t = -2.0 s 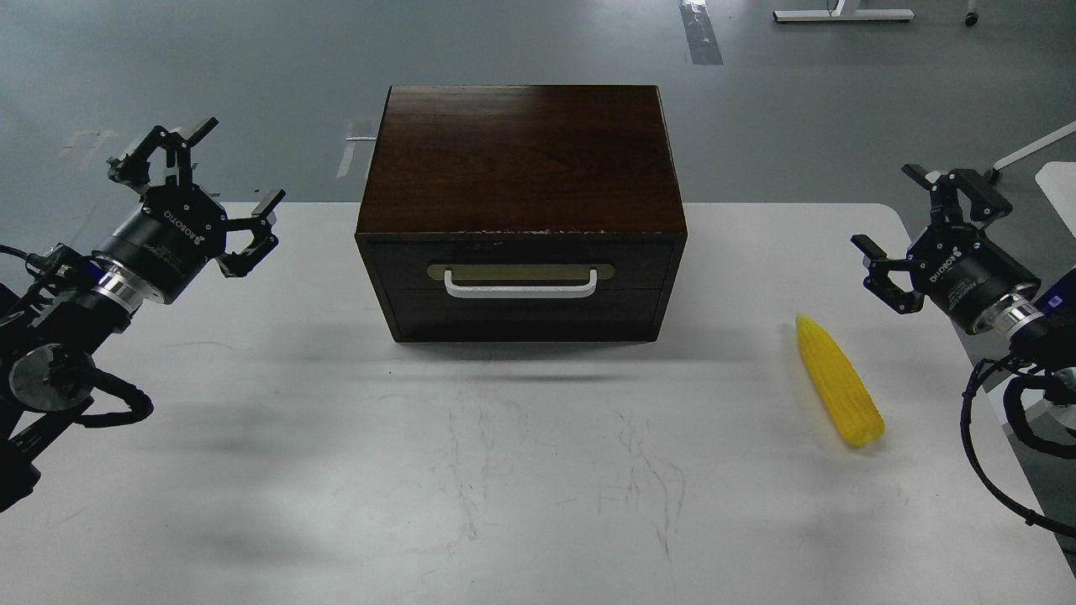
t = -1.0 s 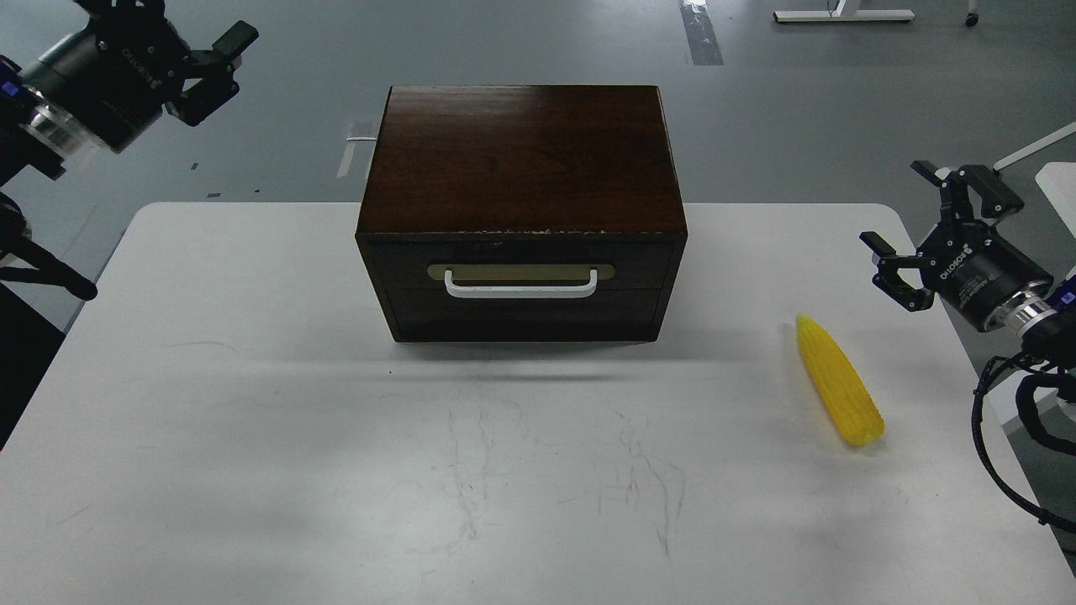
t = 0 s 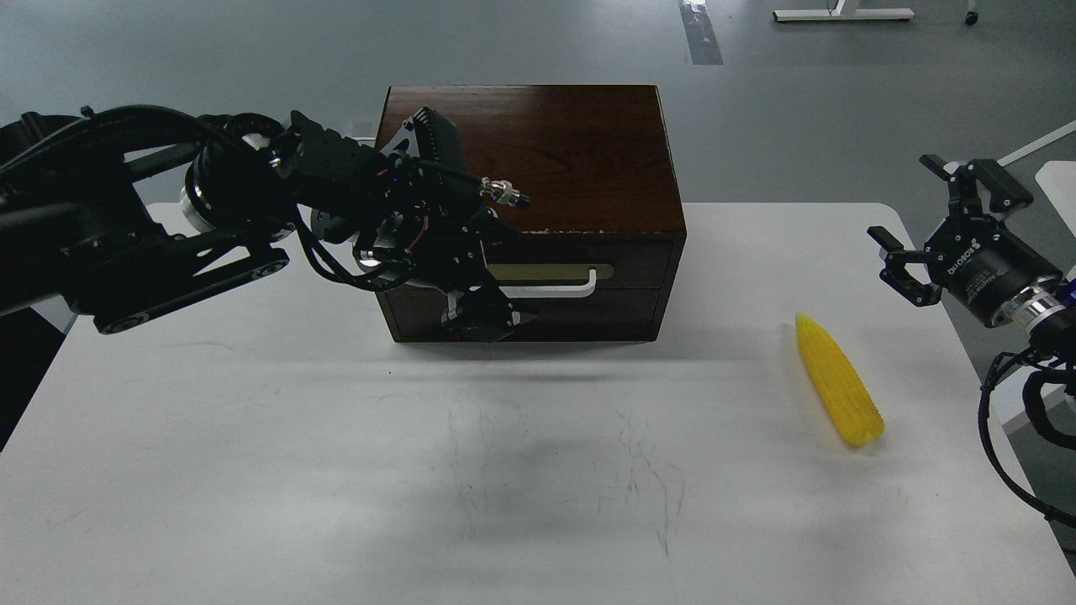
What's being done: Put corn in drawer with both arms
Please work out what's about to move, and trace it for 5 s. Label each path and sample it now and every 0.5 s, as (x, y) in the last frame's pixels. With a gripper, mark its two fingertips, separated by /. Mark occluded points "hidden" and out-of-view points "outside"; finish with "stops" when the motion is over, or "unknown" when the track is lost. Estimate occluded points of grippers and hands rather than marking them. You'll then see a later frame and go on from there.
dark wooden drawer with white handle: (521, 274) (521, 274) (521, 274) (521, 274) (522, 277) (524, 286) (527, 297) (521, 304) stops
robot's left gripper: (534, 314)/(515, 239) (537, 342)/(526, 266) (536, 351)/(526, 277) (528, 355)/(518, 283) (531, 370)/(523, 297) (539, 408)/(539, 331) (543, 458)/(553, 374) (535, 463)/(544, 381) (498, 443)/(510, 362) (505, 448)/(529, 367) (545, 406)/(569, 318)

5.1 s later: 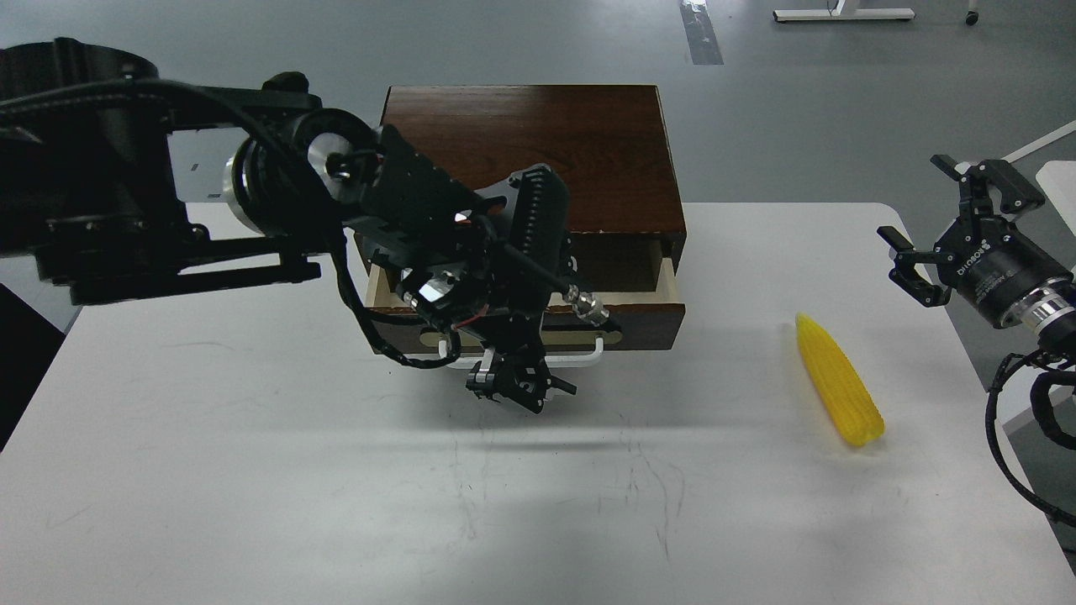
yellow corn cob: (839, 382) (839, 382) (839, 382) (839, 382) (839, 382) (771, 307) (676, 204) (572, 135) (511, 221) (526, 263) (537, 272)
robot's left gripper: (565, 383)/(578, 290) (526, 152)/(505, 195) (306, 68)/(341, 147) (271, 63)/(316, 139) (282, 62)/(328, 138) (292, 62)/(337, 138) (284, 49)/(332, 126) (278, 37)/(327, 116) (270, 26)/(320, 106) (262, 24)/(313, 104) (261, 23)/(313, 104)
robot's right gripper: (942, 161)/(890, 227) (948, 175)/(913, 242) (886, 243)/(911, 284) (847, 353)/(896, 357) (815, 388)/(859, 387) (834, 400)/(836, 400) (802, 262)/(803, 261) (613, 149)/(616, 146) (555, 228)/(555, 223) (572, 281)/(572, 262) (575, 294)/(575, 244)

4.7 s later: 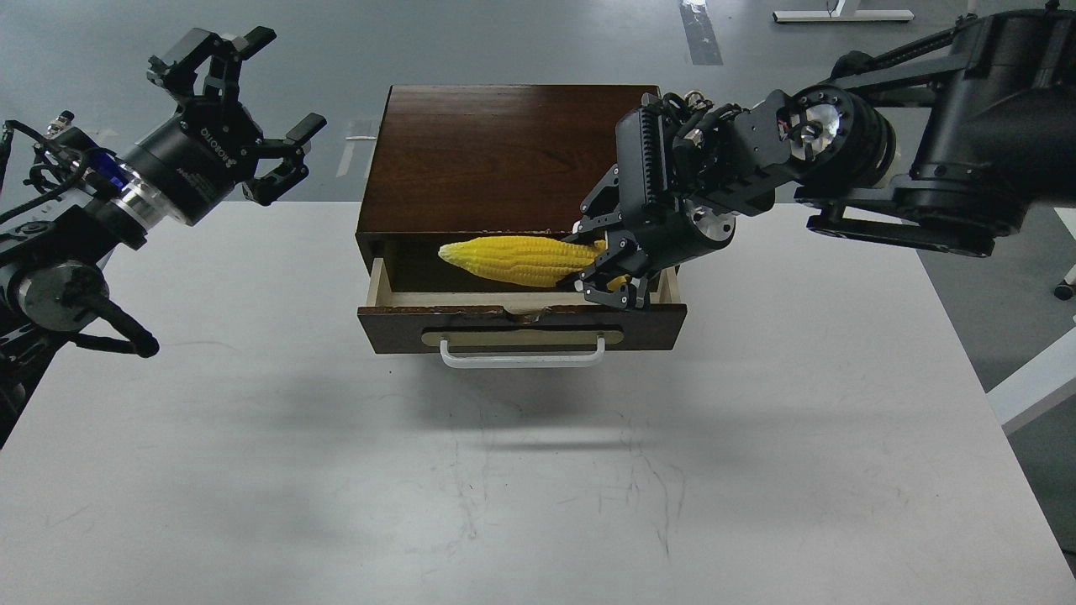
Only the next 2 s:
yellow corn cob: (530, 262) (545, 282) (556, 291) stops
robot's left gripper: (261, 24)/(313, 104) (261, 23)/(313, 104) (261, 22)/(313, 102) (270, 30)/(321, 109) (289, 44)/(336, 121)
robot's right gripper: (574, 287)/(573, 248) (576, 296)/(575, 241) (551, 269)/(560, 192) outside (808, 5)/(758, 84)

